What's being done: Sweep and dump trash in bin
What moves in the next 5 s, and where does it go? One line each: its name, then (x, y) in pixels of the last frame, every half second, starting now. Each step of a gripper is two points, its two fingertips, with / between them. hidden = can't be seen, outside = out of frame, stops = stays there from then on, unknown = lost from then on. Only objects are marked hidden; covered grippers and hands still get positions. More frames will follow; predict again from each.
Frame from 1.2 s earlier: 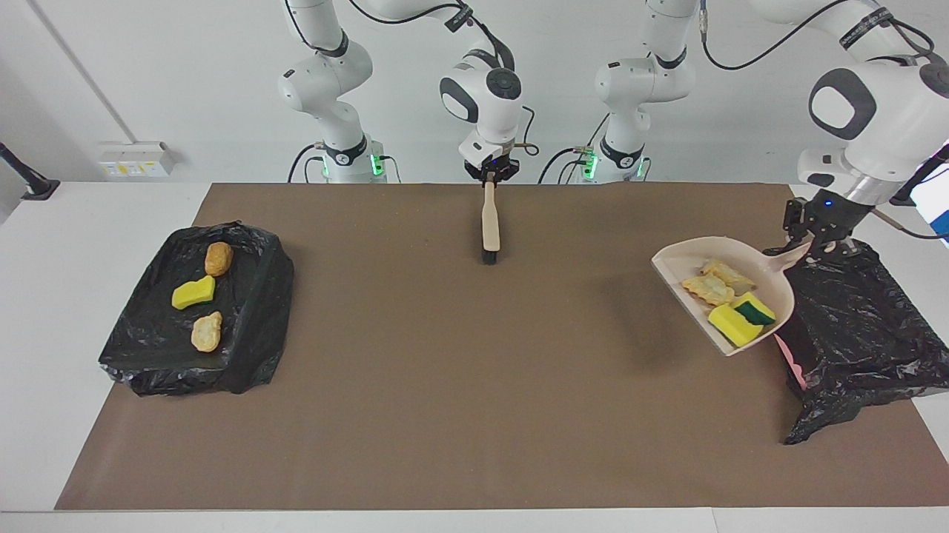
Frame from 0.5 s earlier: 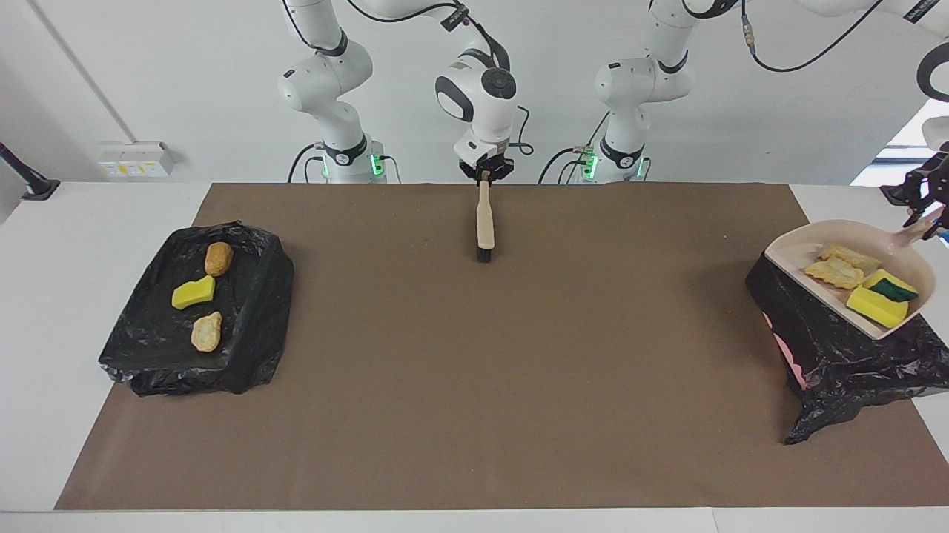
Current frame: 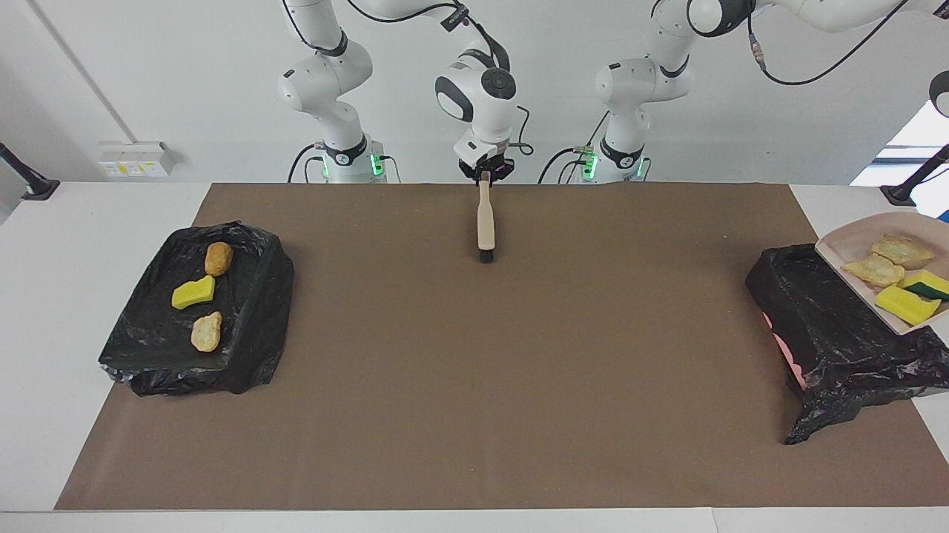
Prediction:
beige dustpan: (900, 269) (912, 264) (916, 261) (919, 261) (918, 262) (846, 280) (708, 318) (633, 336) (565, 351) (523, 357) (502, 364)
yellow and green sponge: (915, 296) (909, 295) (899, 298) (884, 312) (873, 319) (837, 336) stops
pale yellow food scrap: (873, 269) (837, 282) (851, 311) (853, 309) (853, 309) hidden (854, 309) stops
pale yellow food scrap: (902, 250) (857, 253) (822, 262) (814, 265) (814, 265) hidden (814, 265) stops
robot's left gripper: outside outside outside outside outside (924, 223)/(939, 235) (753, 255)/(768, 264) (649, 264)/(664, 269) (561, 283)/(575, 285) (519, 289)/(533, 290) (496, 300)/(510, 301)
robot's right gripper: (479, 185)/(490, 185) (474, 194)/(510, 195) (425, 223)/(466, 225) (360, 219)/(408, 221) (324, 192)/(375, 195) (273, 158)/(324, 166) (194, 136)/(248, 140) (203, 151)/(256, 152) (206, 152)/(260, 152) (199, 158)/(253, 160) (198, 158)/(252, 160)

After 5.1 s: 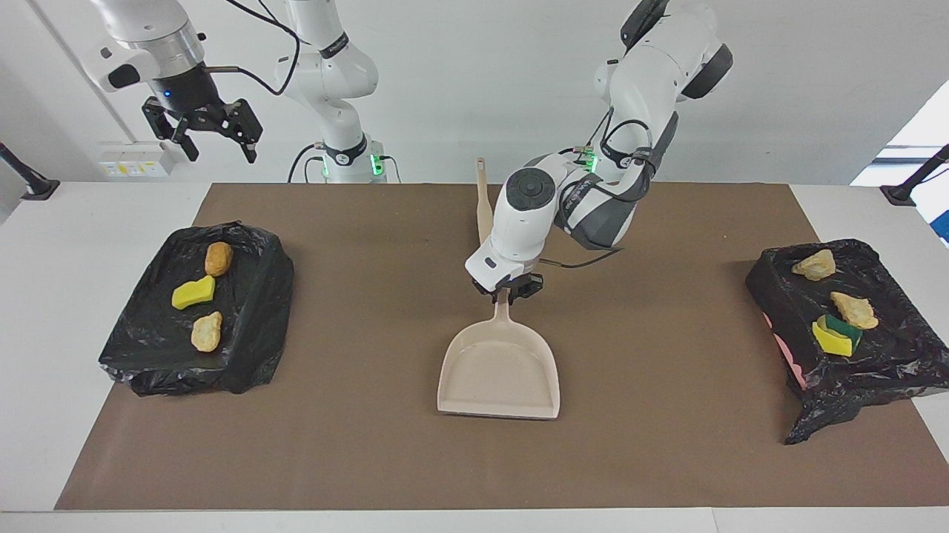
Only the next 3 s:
robot's left gripper: (496, 301)/(509, 302) (496, 298)/(517, 300) (508, 295)/(551, 296) (575, 278)/(623, 280) (684, 209)/(740, 215) (714, 173)/(770, 180) (719, 173)/(775, 179)

